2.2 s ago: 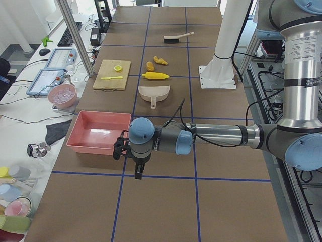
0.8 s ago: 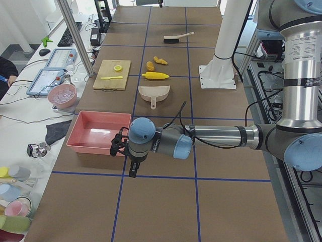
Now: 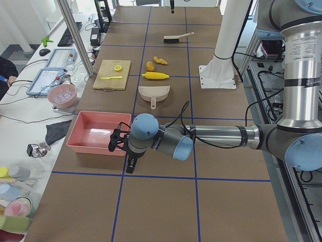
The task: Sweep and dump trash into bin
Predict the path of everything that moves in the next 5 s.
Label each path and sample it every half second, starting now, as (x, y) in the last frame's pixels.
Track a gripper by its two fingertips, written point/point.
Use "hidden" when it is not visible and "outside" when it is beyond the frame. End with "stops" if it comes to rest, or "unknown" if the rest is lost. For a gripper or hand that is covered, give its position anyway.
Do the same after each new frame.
beige brush with black bristles: (176, 38) (176, 38) (176, 38) (176, 38) (176, 38) (176, 38) (176, 38) (176, 38) (176, 38) (175, 40) (173, 46)
robot's left gripper: (129, 168)/(134, 150) (121, 152)/(129, 136) (119, 128)/(128, 115) (126, 111)/(137, 102) (137, 102)/(148, 94) (143, 104)/(155, 99) (148, 105)/(161, 101) (147, 102)/(159, 99) (148, 103)/(158, 100) (150, 102)/(159, 100) (153, 100)/(157, 99)
robot's right gripper: (173, 14)/(173, 10) (178, 21)/(178, 16) (181, 28)/(181, 23) (184, 33)/(183, 28) (189, 37)/(187, 31) (190, 36)/(188, 31) (191, 38)/(190, 33) (192, 38)/(191, 34) (193, 36)/(192, 34) (193, 36)/(192, 35) (191, 42)/(190, 41)

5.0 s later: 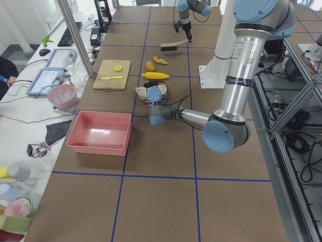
beige dustpan: (151, 94) (152, 93) (152, 93) (152, 93) (152, 92) (151, 92) (152, 90) (153, 89) (154, 87) (152, 85) (151, 85)
beige brush with black bristles: (173, 46) (170, 51) (166, 52) (162, 51) (161, 54) (162, 59) (163, 63) (165, 65) (166, 67) stops
tan ginger root: (160, 61) (160, 61) (159, 61) (158, 60) (158, 63) (158, 66) (159, 69) (161, 71) (162, 73) stops
robot's left gripper: (153, 101)/(157, 99) (153, 100)/(157, 100) (152, 100)/(157, 99) (152, 99)/(157, 99) (152, 100)/(156, 99) (152, 100)/(156, 99) (151, 97)/(155, 96) (155, 96)/(159, 95) (153, 95)/(158, 94) (150, 93)/(154, 93) (150, 94)/(155, 93)
robot's right gripper: (191, 42)/(190, 41) (189, 48)/(188, 46) (180, 48)/(179, 46) (177, 49)/(177, 47) (180, 53)/(179, 51) (181, 56)/(180, 54) (183, 60)/(182, 58) (184, 63)/(183, 61) (184, 64)/(184, 62) (185, 66)/(184, 64) (186, 67)/(185, 66)

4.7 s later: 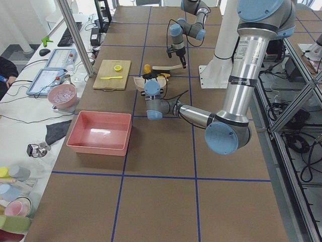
beige dustpan: (150, 85) (151, 86) (151, 87) (152, 89) (154, 93) (155, 96) stops
beige brush with black bristles: (166, 69) (166, 68) (166, 68) (165, 66) (163, 62) (161, 60) (161, 62) (160, 64) (160, 67) (162, 71) (164, 74)
yellow corn cob: (154, 77) (154, 78) (154, 79) (154, 80) (154, 80) (154, 81) (154, 81) (154, 81) (154, 81) stops
orange-brown potato: (147, 69) (147, 69) (147, 69) (147, 69) (147, 69) (147, 69) (147, 70) (147, 71) (146, 73) (146, 76) (145, 78)
robot's left gripper: (150, 93)/(154, 92) (151, 96)/(156, 95) (151, 96)/(155, 96) (152, 98)/(157, 98) (155, 99)/(160, 99) stops
robot's right gripper: (185, 67)/(185, 66) (186, 67)/(185, 65) (185, 65)/(185, 64) (185, 64)/(184, 63) (183, 60)/(183, 58) (181, 58)/(181, 56) (179, 60)/(179, 58) (178, 63)/(178, 61) (180, 68)/(180, 66) (181, 71)/(181, 69) (184, 74)/(184, 72)

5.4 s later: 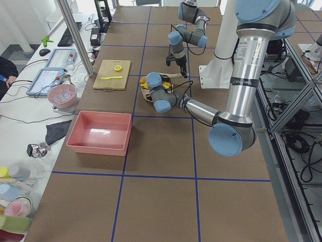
beige brush with black bristles: (166, 77) (167, 79) (168, 81) (168, 81) (168, 77) (168, 73) (166, 72) (164, 71) (163, 71) (163, 74) (164, 77)
robot's right gripper: (186, 77)/(186, 74) (188, 79)/(188, 76) (188, 80)/(188, 78) (187, 82)/(187, 79) (188, 79)/(188, 76) (189, 71)/(189, 69) (185, 70)/(185, 67) (183, 72)/(183, 69) (182, 73)/(182, 70) (185, 77)/(184, 75) (186, 80)/(185, 77)

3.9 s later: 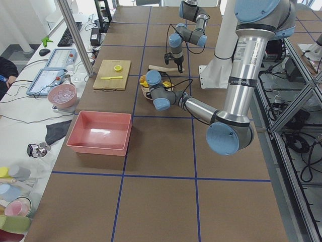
beige brush with black bristles: (163, 70) (163, 73) (164, 76) (164, 76) (163, 67) (163, 63) (162, 64) (160, 65) (158, 68) (157, 70) (156, 71)
robot's right gripper: (182, 72)/(182, 69) (184, 76)/(184, 74) (186, 79)/(185, 77) (185, 78)/(184, 75) (185, 66)/(184, 64) (185, 63)/(184, 60) (183, 62)/(182, 59) (181, 65)/(181, 62) (178, 67)/(178, 65) (177, 70)/(177, 68) (177, 71)/(177, 68)

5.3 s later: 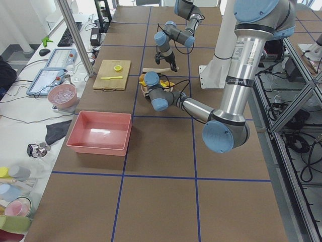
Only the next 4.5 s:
beige brush with black bristles: (156, 72) (156, 74) (156, 76) (157, 78) (157, 79) (157, 80) (157, 80) (157, 78) (157, 76) (158, 72)
robot's right gripper: (177, 71)/(177, 68) (176, 73)/(176, 71) (176, 75)/(176, 72) (177, 76)/(176, 73) (176, 77)/(176, 75) (177, 79)/(176, 76) (178, 79)/(178, 77) (178, 77)/(178, 75) (180, 73)/(179, 70) (180, 70)/(179, 68)

